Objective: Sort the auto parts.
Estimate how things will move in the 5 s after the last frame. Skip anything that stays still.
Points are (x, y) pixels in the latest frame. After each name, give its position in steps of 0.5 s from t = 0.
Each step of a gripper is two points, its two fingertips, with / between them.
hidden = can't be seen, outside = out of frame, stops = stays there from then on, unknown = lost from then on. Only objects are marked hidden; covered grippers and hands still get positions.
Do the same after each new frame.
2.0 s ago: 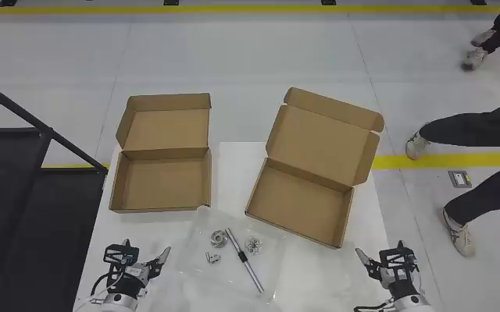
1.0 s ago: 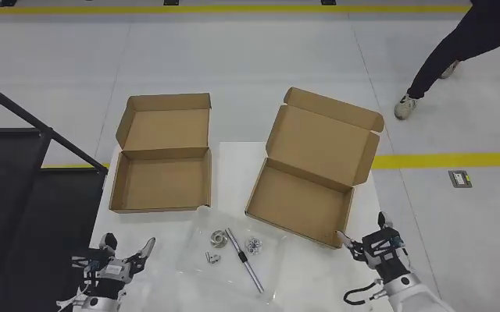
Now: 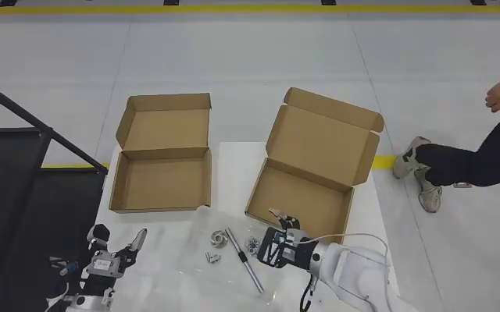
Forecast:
round silver perforated hub: (254, 245) (254, 245) (254, 245) (254, 245) (254, 245) hidden hidden hidden hidden hidden (284, 183)
robot's right gripper: (252, 260)/(273, 207) (237, 268)/(244, 216) (246, 277)/(248, 226) (248, 276)/(252, 228) (250, 264)/(254, 231) (239, 235)/(242, 213) (253, 201)/(259, 180) (261, 185)/(271, 170) (277, 192)/(288, 180) (267, 194)/(291, 166) (251, 244)/(269, 196)

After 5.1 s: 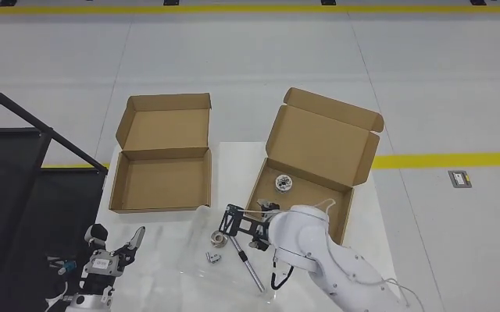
metal rod with black band: (245, 260) (245, 260) (245, 260) (245, 259) (244, 253) (244, 239) (244, 225) (305, 190) (327, 201) (322, 205) (318, 208)
robot's left gripper: (94, 226)/(145, 229) (94, 226)/(145, 229) (94, 226)/(145, 229) (94, 226)/(145, 229) (94, 226)/(145, 229) (94, 226)/(145, 229) (94, 226)/(145, 229) (94, 226)/(145, 229) (94, 226)/(145, 229) (94, 226)/(145, 229) (113, 220)/(163, 233)
robot's right gripper: (250, 249)/(266, 200) (244, 257)/(257, 207) (229, 265)/(253, 232) (234, 265)/(250, 248) (235, 262)/(249, 249) (240, 255)/(241, 254) (240, 222)/(241, 221) (299, 188)/(300, 188) (315, 205)/(316, 204) (304, 203)/(321, 194) (259, 221)/(283, 187)

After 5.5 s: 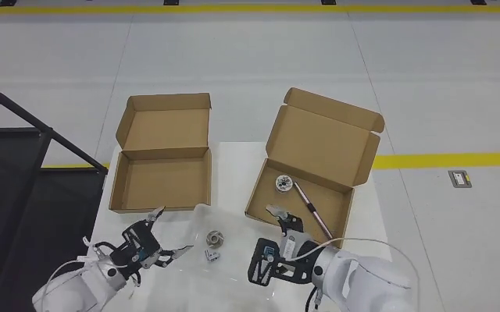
round metal impeller: (215, 239) (215, 239) (215, 239) (215, 239) (215, 239) (215, 239) (215, 239) (215, 239) (215, 237) (219, 223) (196, 209)
robot's left gripper: (160, 203)/(193, 248) (181, 202)/(198, 254) (198, 209)/(203, 259) (215, 206)/(204, 254) (223, 213)/(207, 261) (222, 217)/(208, 257) (223, 221)/(208, 253) (222, 227)/(212, 247) (221, 231)/(213, 247) (225, 224)/(223, 230) (191, 198)/(191, 206)
robot's right gripper: (253, 262)/(272, 203) (276, 269)/(297, 209) stops

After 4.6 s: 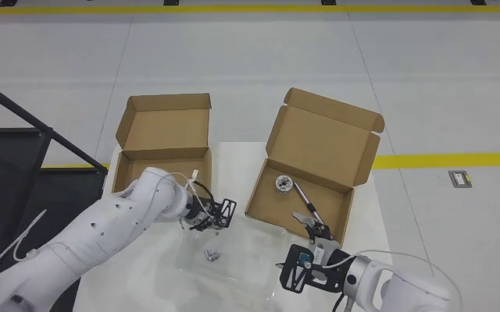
round metal impeller: (220, 220) (191, 206) (162, 192) (140, 182) (147, 187) (150, 188) (152, 189) (152, 189) hidden hidden hidden
robot's left gripper: (223, 216)/(220, 223) (179, 195)/(180, 203) (172, 194)/(173, 201) (139, 175)/(142, 182) (149, 180)/(151, 186) (149, 175)/(154, 190) (149, 149)/(161, 185) (183, 146)/(179, 192) (219, 191)/(194, 241) (224, 207)/(196, 255) (233, 221)/(209, 267)

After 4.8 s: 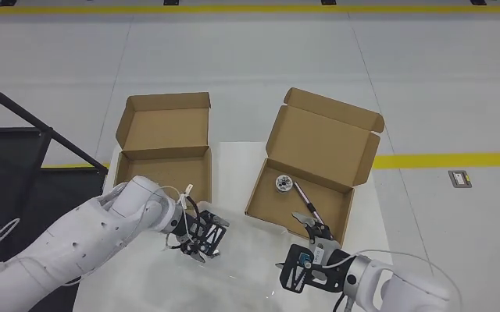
small metal fitting: (212, 253) (212, 253) (212, 253) (212, 253) (213, 253) (216, 251) (216, 239) (196, 224) (177, 196) (168, 189) (170, 186)
robot's left gripper: (229, 217)/(202, 263) (227, 228)/(207, 271) (225, 227)/(208, 273) (217, 234)/(207, 269) (217, 239)/(211, 263) (218, 251)/(217, 255) (217, 237)/(216, 237) (196, 222)/(196, 223) (173, 192)/(173, 193) (167, 188)/(167, 189) (168, 183)/(168, 184)

